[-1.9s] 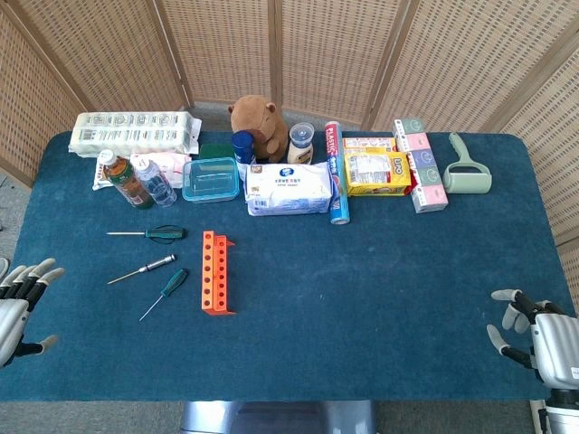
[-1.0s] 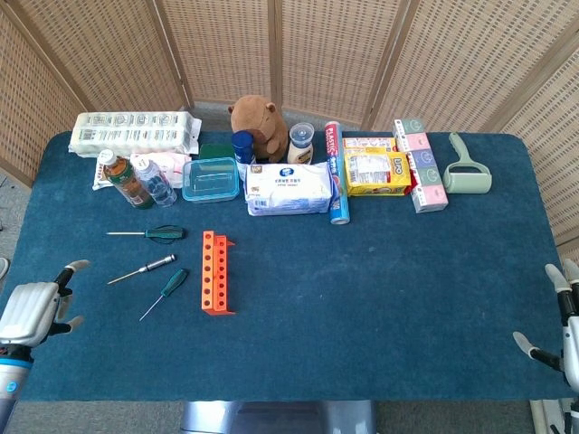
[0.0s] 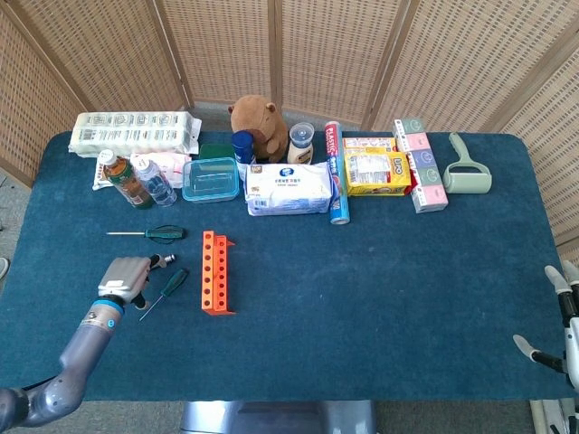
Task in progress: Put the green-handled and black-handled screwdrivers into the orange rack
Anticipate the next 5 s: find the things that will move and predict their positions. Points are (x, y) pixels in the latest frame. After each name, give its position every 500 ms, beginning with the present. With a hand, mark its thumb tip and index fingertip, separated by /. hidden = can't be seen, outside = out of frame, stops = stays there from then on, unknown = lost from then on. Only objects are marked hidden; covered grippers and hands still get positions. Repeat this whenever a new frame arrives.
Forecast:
green-handled screwdriver: (167, 290) (167, 290) (167, 290) (164, 278) (164, 278) (164, 278) (164, 278) (167, 274) (166, 270) (160, 269) (169, 297)
left robot hand: (147, 307)/(166, 264) (160, 304)/(176, 265) (166, 306)/(179, 267) (173, 315)/(189, 276) (168, 299)/(184, 262) (175, 297)/(190, 269) (174, 293)/(185, 272) (175, 290)/(187, 273) (173, 285)/(185, 270) (162, 279)/(173, 266) (166, 307)/(177, 292)
right robot hand: (515, 336)/(546, 268) (515, 336)/(546, 268) (515, 337)/(546, 269) (515, 337)/(546, 269) (514, 337)/(546, 269) (516, 337)/(547, 269) (515, 337)/(547, 269) (514, 338)/(546, 269) (512, 338)/(543, 269) (505, 338)/(532, 269) (499, 338)/(524, 270)

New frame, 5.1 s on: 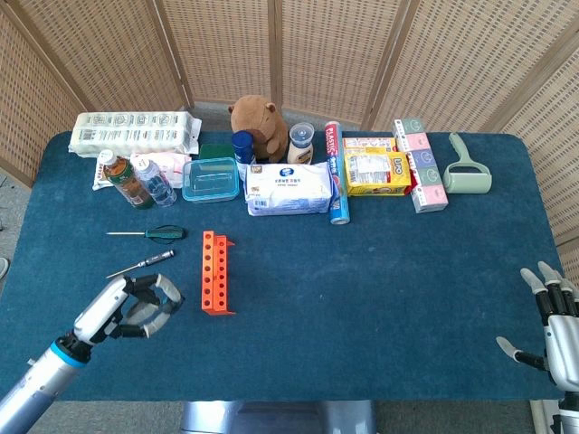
green-handled screwdriver: (172, 305) (174, 330) (181, 313) (185, 309) (188, 308) (191, 307) (193, 304) (194, 301) (197, 299) (200, 299) (210, 298)
left robot hand: (167, 315)/(178, 299) (167, 339)/(179, 324) (175, 321)/(186, 307) (179, 317)/(190, 302) (182, 317)/(192, 301) (185, 316)/(195, 300) (186, 313)/(196, 297) (187, 309)/(197, 293) (187, 306)/(197, 291) (189, 306)/(199, 290) (183, 305)/(195, 284)

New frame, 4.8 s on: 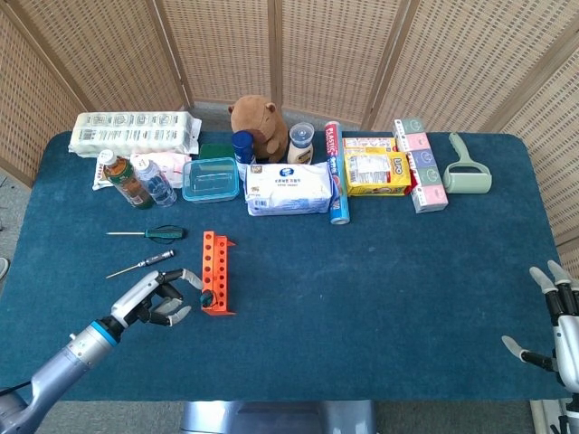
left robot hand: (190, 307)/(201, 288) (173, 300)/(185, 279) (114, 263)/(120, 239) (115, 277)/(119, 242) (142, 278)/(135, 250) (166, 266)/(149, 250) (170, 261)/(154, 250) (176, 265)/(160, 254) (170, 269)/(160, 255) (158, 271)/(158, 255) (157, 273)/(164, 253)

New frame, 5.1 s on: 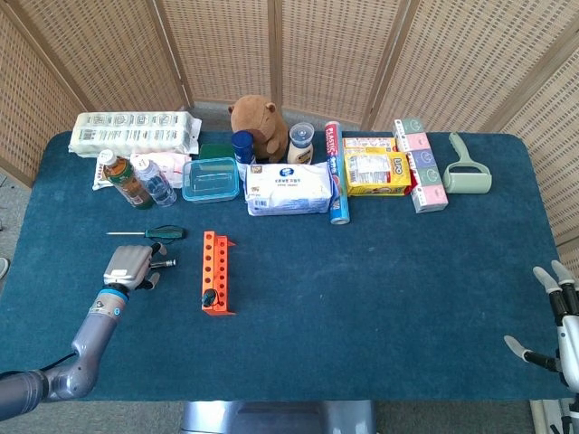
black-handled screwdriver: (147, 266) (147, 266) (147, 266) (147, 266) (147, 266) (147, 266) (147, 267) (149, 253) (145, 250) (145, 254) (150, 257)
left robot hand: (158, 274)/(166, 253) (153, 285)/(163, 259) (152, 275)/(162, 257) (156, 272)/(166, 257) (159, 271)/(168, 257) (161, 271)/(169, 258) (160, 271)/(168, 260) (157, 263)/(165, 258) (146, 260)/(156, 253) (140, 260)/(151, 252) (140, 262)/(153, 252)

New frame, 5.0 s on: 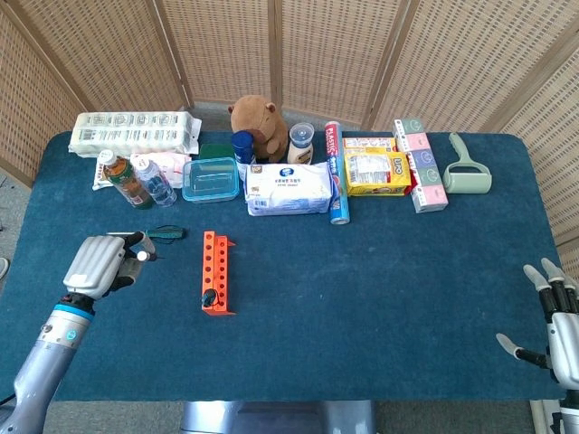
black-handled screwdriver: (150, 257) (167, 263) (180, 270) (188, 276) (194, 279) (193, 276) (195, 273) (199, 273) (200, 274) (202, 276) (205, 278)
left robot hand: (140, 262)/(153, 252) (153, 268)/(168, 257) (168, 275)/(183, 264) (174, 281)/(189, 270) (179, 284)/(195, 273) (180, 280)/(194, 269) (183, 275)/(196, 265) (186, 274)/(200, 266) (187, 274)/(200, 267) (188, 276)/(200, 263) (188, 275)/(202, 246)

